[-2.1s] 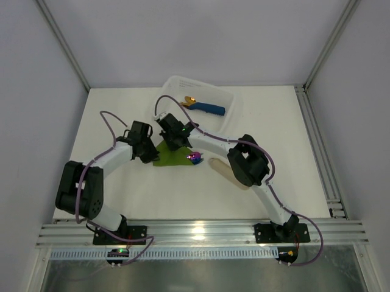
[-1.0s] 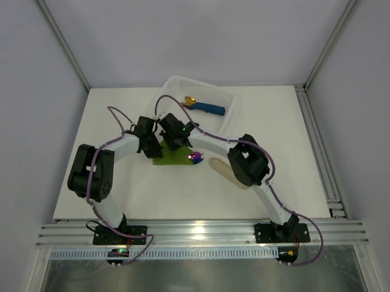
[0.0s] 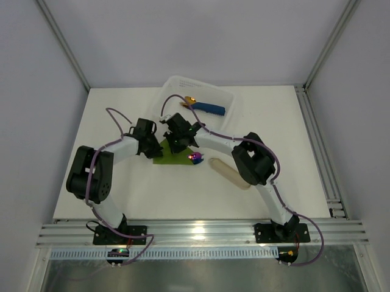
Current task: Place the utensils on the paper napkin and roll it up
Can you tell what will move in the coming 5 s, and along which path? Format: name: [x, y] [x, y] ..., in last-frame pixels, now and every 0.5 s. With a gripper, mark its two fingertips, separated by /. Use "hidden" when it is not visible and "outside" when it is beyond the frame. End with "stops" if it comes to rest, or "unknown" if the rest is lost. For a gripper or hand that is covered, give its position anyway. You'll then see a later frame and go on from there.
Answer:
green paper napkin: [172, 155] [172, 155] [170, 160] [169, 164] [168, 166] [167, 169] stops
robot's left gripper: [162, 155]/[162, 155] [162, 156]/[162, 156] [161, 164]/[161, 164] [162, 171]/[162, 171] [162, 173]/[162, 173] [162, 177]/[162, 177] [162, 179]/[162, 179] [160, 182]/[160, 182] [159, 184]/[159, 184] [158, 176]/[158, 176] [160, 170]/[160, 170]
robot's right gripper: [172, 153]/[172, 153] [169, 156]/[169, 156] [169, 159]/[169, 159] [169, 166]/[169, 166] [166, 166]/[166, 166] stops

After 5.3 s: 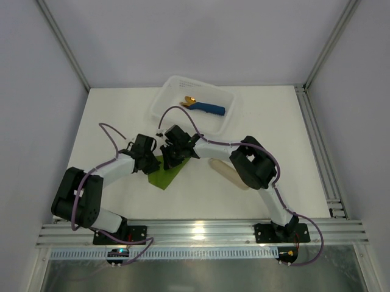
robot's left gripper: [158, 168]/[158, 168] [158, 168]/[158, 168] [158, 168]/[158, 168] [158, 169]/[158, 169] [158, 172]/[158, 172] [157, 174]/[157, 174] [157, 174]/[157, 174] [147, 171]/[155, 164] [138, 169]/[145, 163] [141, 169]/[146, 165] [145, 166]/[145, 166]
robot's right gripper: [165, 169]/[165, 169] [166, 168]/[166, 168] [163, 175]/[163, 175] [160, 180]/[160, 180] [161, 177]/[161, 177] [167, 171]/[167, 171] stops

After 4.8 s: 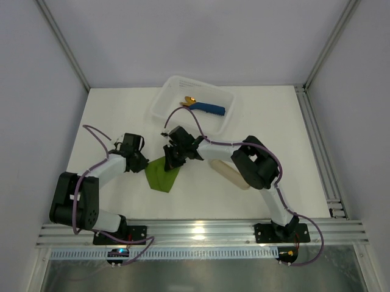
green paper napkin: [164, 173] [164, 173] [164, 173] [165, 173] [165, 174] [166, 173] [168, 173] [171, 177] [173, 180] stops
iridescent purple spoon: hidden hidden hidden hidden hidden hidden [169, 168] [171, 172] [173, 174] stops
robot's left gripper: [144, 167]/[145, 166] [147, 165]/[147, 165] [155, 162]/[155, 162] [161, 168]/[161, 168] [165, 168]/[165, 168] [169, 165]/[169, 165] [171, 164]/[171, 164] [170, 167]/[170, 167] stops
robot's right gripper: [166, 170]/[166, 170] [165, 169]/[165, 169] [164, 169]/[164, 169] [164, 170]/[164, 170] [162, 170]/[162, 170] [162, 170]/[162, 170] [164, 170]/[164, 170] [165, 175]/[165, 175] [168, 178]/[168, 178] [170, 177]/[170, 177] [174, 183]/[174, 183]

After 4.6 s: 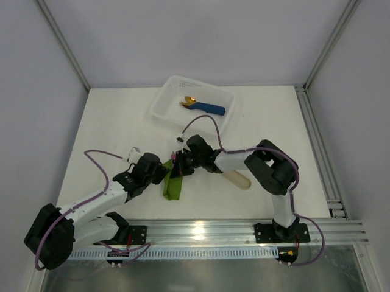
robot's left gripper: [168, 169]/[168, 169] [168, 169]/[168, 169] [168, 169]/[168, 169] [168, 168]/[168, 168] [172, 170]/[172, 170] [172, 170]/[172, 170] [172, 169]/[172, 169] [172, 170]/[172, 170] [173, 170]/[173, 170] [177, 169]/[177, 169] [183, 170]/[183, 170]
robot's right gripper: [170, 177]/[170, 177] [174, 184]/[174, 184] [172, 189]/[172, 189] [170, 191]/[170, 191] [169, 192]/[169, 192] [171, 192]/[171, 192] [174, 189]/[174, 189] [188, 177]/[188, 177] [187, 179]/[187, 179] [184, 178]/[184, 178] [182, 178]/[182, 178]

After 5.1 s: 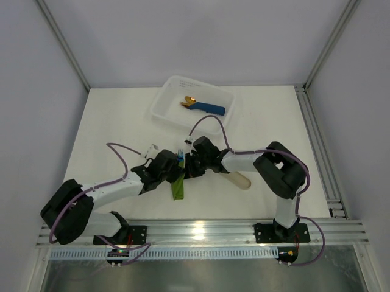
green paper napkin: [178, 179] [179, 180] [183, 180] [183, 180] [185, 179] stops
robot's left gripper: [184, 170]/[184, 170] [188, 170]/[188, 170] [191, 171]/[191, 171] [191, 171]/[191, 171] [193, 168]/[193, 168] stops
robot's right gripper: [182, 178]/[182, 178] [184, 178]/[184, 178] [190, 180]/[190, 180] [194, 184]/[199, 184] [191, 180]/[197, 180] [189, 178]/[195, 178] [189, 177]/[194, 177] [189, 176]/[194, 176] [190, 176]/[193, 176] stops

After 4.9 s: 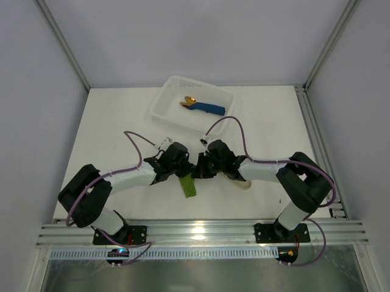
robot's left gripper: [195, 168]/[195, 168] [195, 167]/[196, 166] [190, 163]/[191, 162] [194, 170]/[194, 170] [198, 184]/[198, 184] [200, 187]/[200, 187] [195, 190]/[195, 190] stops

